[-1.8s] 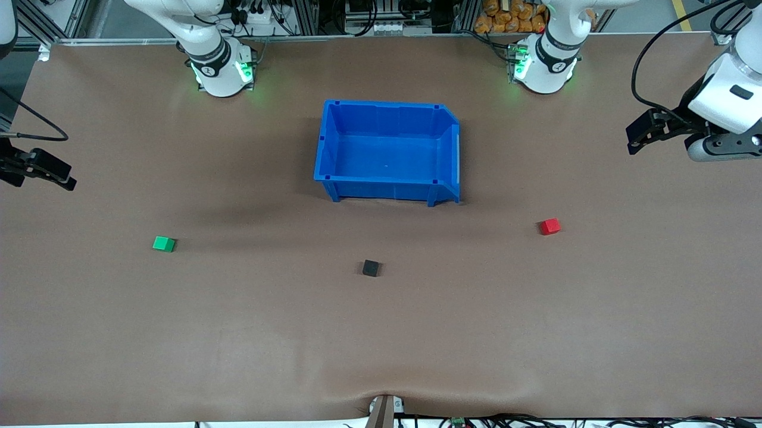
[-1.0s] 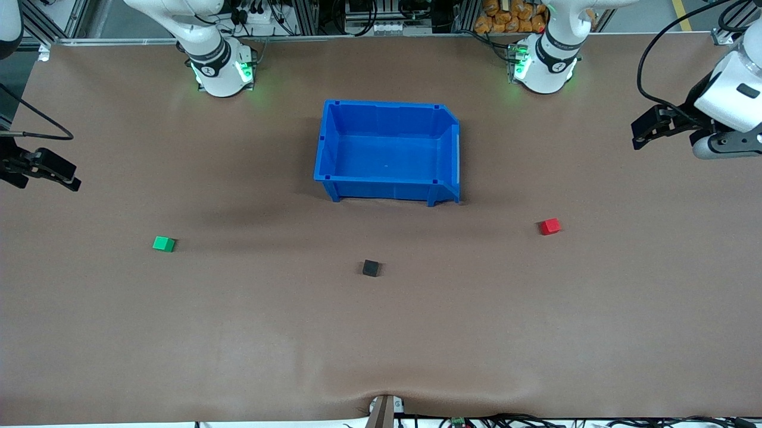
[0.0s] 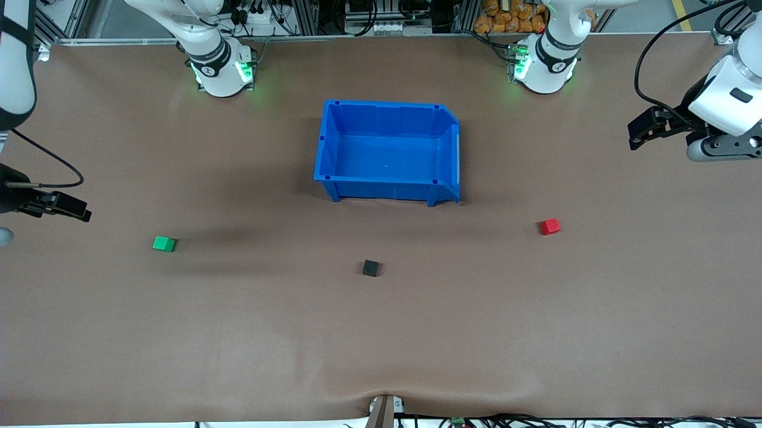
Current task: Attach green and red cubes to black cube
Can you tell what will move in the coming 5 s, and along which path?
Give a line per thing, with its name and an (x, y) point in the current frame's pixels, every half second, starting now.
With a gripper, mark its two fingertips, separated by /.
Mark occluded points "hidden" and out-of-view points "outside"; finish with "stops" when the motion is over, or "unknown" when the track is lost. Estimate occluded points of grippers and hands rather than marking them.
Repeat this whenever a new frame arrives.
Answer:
green cube: (164, 244) (164, 244) (164, 244) (164, 244) (164, 244) (188, 243) (249, 246) (309, 258) (331, 263) (347, 265) (355, 265)
robot's left gripper: (637, 151)/(691, 147) (638, 151)/(692, 147) (641, 150)/(694, 146) (640, 150)/(694, 146) (639, 150)/(693, 147) (636, 151)/(689, 147) (631, 150)/(684, 147) (603, 172)/(651, 172) (553, 208)/(594, 208) (543, 223)/(578, 221) (549, 228)/(580, 224)
robot's right gripper: (44, 213)/(88, 217) (74, 228)/(113, 233) (115, 245)/(148, 249) (142, 245)/(169, 249) (155, 245)/(167, 247) (171, 245)/(182, 250) (246, 235)/(254, 246) (307, 251)/(309, 265) (340, 257)/(340, 270) (345, 259)/(344, 272) (353, 258)/(352, 271)

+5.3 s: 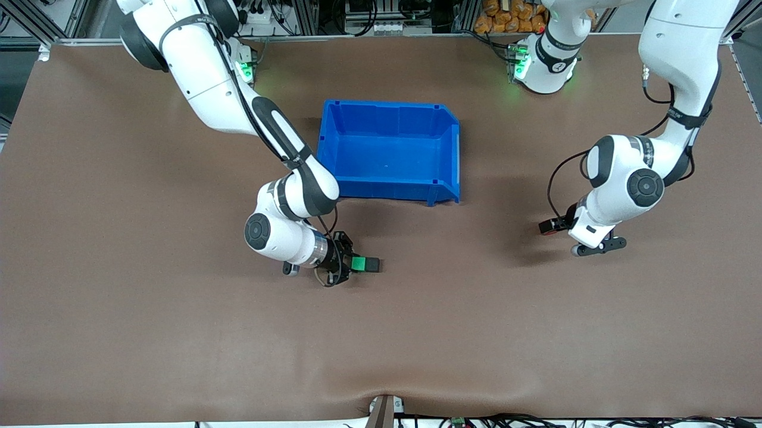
red cube: (549, 226) (549, 227) (546, 228) (534, 234) (511, 244) (484, 254) (455, 260) (421, 265) (397, 266) (392, 266) (390, 266)
robot's left gripper: (546, 232)/(575, 225) (540, 232)/(568, 226) (546, 233)/(558, 230) (531, 240)/(542, 235) (516, 251)/(525, 242) (485, 264)/(491, 253) (459, 266)/(462, 254) (423, 272)/(425, 259) (399, 272)/(399, 259) stops
robot's right gripper: (357, 256)/(355, 269) (360, 247)/(358, 273) (327, 244)/(328, 277) (256, 262)/(270, 293) (161, 284)/(191, 302) (90, 264)/(125, 275) (54, 181)/(94, 189) (49, 159)/(94, 162) (23, 162)/(73, 164) (13, 162)/(64, 166) (8, 162)/(61, 166)

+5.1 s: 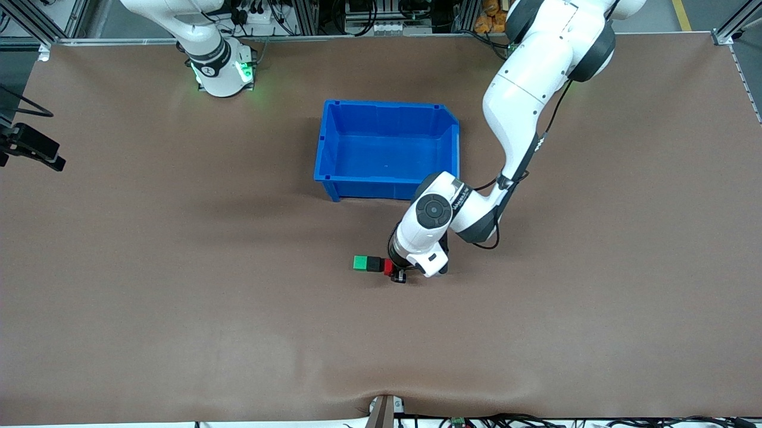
robot's left gripper: (394, 272)/(394, 260) (394, 270)/(394, 258) (393, 270)/(394, 257) (389, 269)/(390, 257) (388, 271)/(390, 250) (403, 272)/(409, 239) (459, 269)/(476, 233) (535, 250)/(565, 220) (593, 215)/(632, 192) (641, 189)/(688, 175) (637, 142)/(686, 134)

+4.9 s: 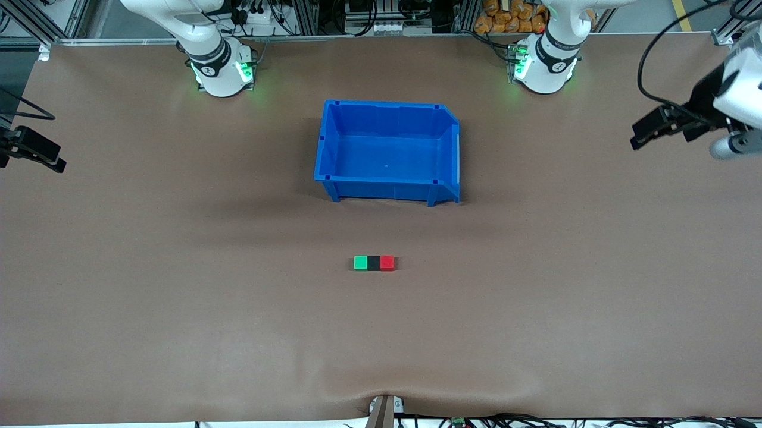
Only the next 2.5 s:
robot's left gripper: (639, 150)/(689, 141) (633, 119)/(683, 112) (641, 113)/(693, 108) stops
robot's right gripper: (8, 163)/(61, 168) (8, 163)/(62, 168) (10, 163)/(63, 167) (23, 164)/(76, 167) stops

